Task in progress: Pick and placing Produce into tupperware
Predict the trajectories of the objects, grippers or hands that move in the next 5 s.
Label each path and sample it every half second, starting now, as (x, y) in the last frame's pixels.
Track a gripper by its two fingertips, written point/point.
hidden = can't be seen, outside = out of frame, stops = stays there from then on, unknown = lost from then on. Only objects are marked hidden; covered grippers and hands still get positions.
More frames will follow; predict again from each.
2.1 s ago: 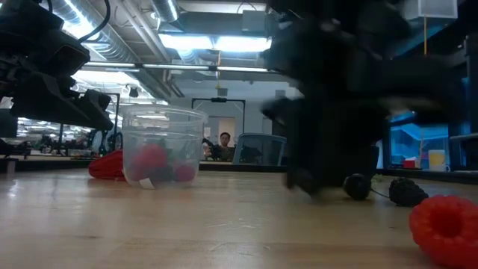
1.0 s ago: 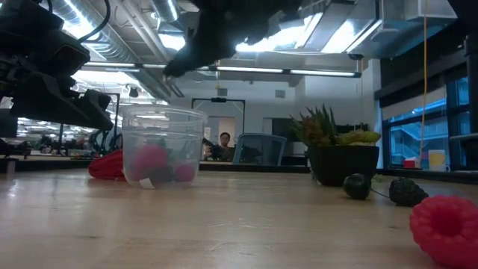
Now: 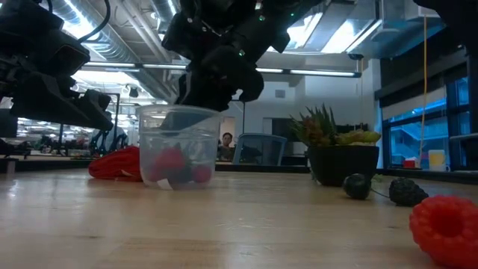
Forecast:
clear plastic tub: (178, 147) (180, 148) (181, 148) (181, 148) (181, 148) (181, 148) (181, 148) (181, 148) (181, 148) (184, 148) (193, 148)
dark berry: (178, 161) (179, 161) (181, 161) (181, 161) (181, 161) (181, 161) (181, 161) (181, 161) (181, 161) (184, 161) (194, 161)
black cherry: (357, 187) (357, 187) (357, 187) (357, 187) (356, 187) (355, 187) (317, 149) (238, 69) (188, 66) (184, 111) (187, 139)
red strawberry: (167, 164) (168, 164) (169, 164) (169, 164) (169, 164) (169, 164) (169, 164) (169, 164) (169, 164) (171, 164) (181, 164)
red cherry: (202, 174) (202, 174) (202, 173) (202, 173) (202, 173) (202, 173) (202, 173) (202, 173) (202, 173) (204, 173) (214, 173)
robot's left gripper: (111, 127)/(90, 124) (110, 128)/(89, 125) (106, 136)/(85, 132) (106, 135)/(85, 132) (109, 135)/(90, 133) stops
robot's right gripper: (166, 137)/(162, 135) (180, 112)/(173, 110) (270, 58)/(248, 72) (344, 123)/(310, 128) (371, 198)/(335, 191) (361, 208)/(335, 201) (338, 192)/(324, 188) (232, 61)/(224, 62) (181, 73)/(177, 73) (179, 129)/(175, 126) (180, 139)/(175, 135)

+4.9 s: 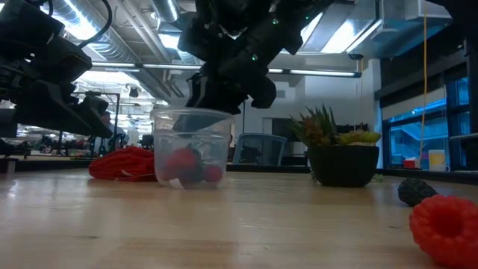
black cherry: (183, 129) (200, 172) stops
blackberry: (417, 193) (417, 193) (417, 193) (417, 193) (417, 193) (409, 192) (251, 78) (205, 93) (197, 104) (199, 115) (202, 127)
robot's right gripper: (179, 138)/(175, 135) (187, 115)/(179, 111) (317, 82)/(283, 93) (427, 193)/(374, 182) (434, 226)/(385, 209) (412, 218)/(387, 210) (260, 99)/(250, 96) (194, 87)/(191, 85) (195, 127)/(192, 124) (198, 135)/(194, 131) (200, 135)/(193, 130)

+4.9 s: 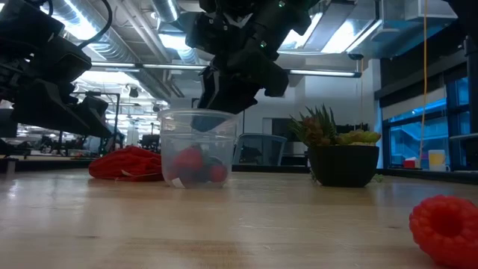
blackberry: (201, 123) (206, 142) (210, 161) (211, 164) stops
red raspberry: (448, 231) (448, 231) (448, 231) (448, 231) (448, 231) (446, 230) (379, 164) (259, 58) (211, 68) (200, 108) (200, 131)
robot's right gripper: (200, 136)/(193, 131) (227, 90)/(209, 94) (347, 87)/(279, 101) outside/(343, 164) outside/(348, 211) outside/(391, 268) outside/(384, 256) (250, 65)/(240, 67) (209, 65)/(206, 68) (199, 124)/(196, 124) (201, 143)/(198, 142)

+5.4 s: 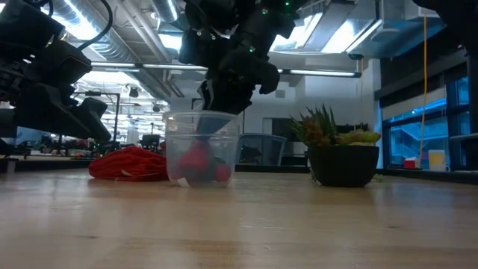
red raspberry: hidden hidden hidden hidden hidden hidden hidden hidden hidden (367, 117) (251, 53)
robot's right gripper: (202, 143)/(198, 142) (215, 105)/(210, 107) (340, 42)/(326, 54) outside outside/(469, 185) outside/(472, 218) outside outside outside (380, 132)/(368, 136) (250, 52)/(246, 54)

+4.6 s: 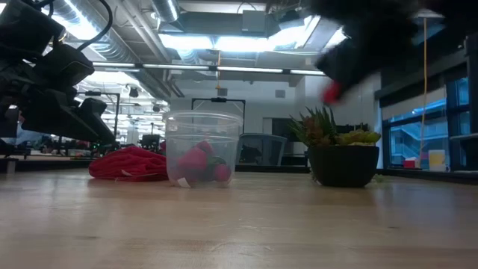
clear plastic tub: (202, 149) (202, 149) (202, 149) (202, 149) (204, 148) (207, 148) (212, 149) stops
black cherry: (205, 173) (205, 173) (205, 173) (205, 173) (206, 173) (210, 173) (216, 174) stops
red raspberry: (332, 93) (231, 43) (208, 109) (205, 125) (195, 136) (188, 145) (195, 146) stops
red strawberry: (190, 164) (190, 164) (190, 164) (190, 164) (192, 163) (195, 163) (201, 164) stops
red cherry: (222, 173) (222, 173) (222, 173) (222, 173) (223, 173) (227, 173) (233, 173) stops
robot's right gripper: (346, 115)/(337, 118) (236, 54)/(233, 55) (209, 120)/(205, 119) (207, 139)/(204, 137) (208, 139)/(203, 137) (220, 135)/(212, 132) (305, 25)/(293, 38) outside/(477, 112) outside outside outside

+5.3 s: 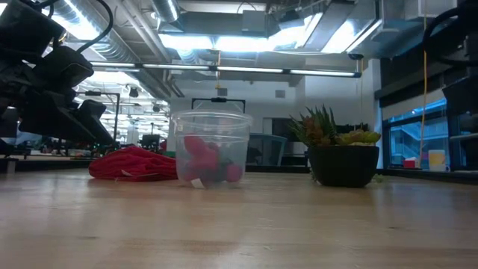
dark red cherry: hidden (390, 89) (246, 33) (215, 94) (215, 124) (217, 132) (222, 150) stops
robot's left gripper: (111, 142)/(95, 142) (111, 142)/(95, 142) (111, 142)/(95, 142) (111, 142)/(95, 142) (111, 142)/(95, 142) (111, 142)/(95, 142) (131, 95)/(117, 88) (118, 49)/(104, 37) (126, 61)/(120, 54) (130, 70)/(129, 65) (131, 73)/(130, 69)
robot's right gripper: outside (393, 102)/(385, 104) (238, 12)/(235, 15) (212, 120)/(210, 120) (212, 135)/(210, 134) (213, 135)/(209, 134) (239, 38)/(234, 44) (331, 13)/(321, 22) (374, 32)/(365, 38) (378, 60)/(372, 62) (373, 71)/(370, 73)

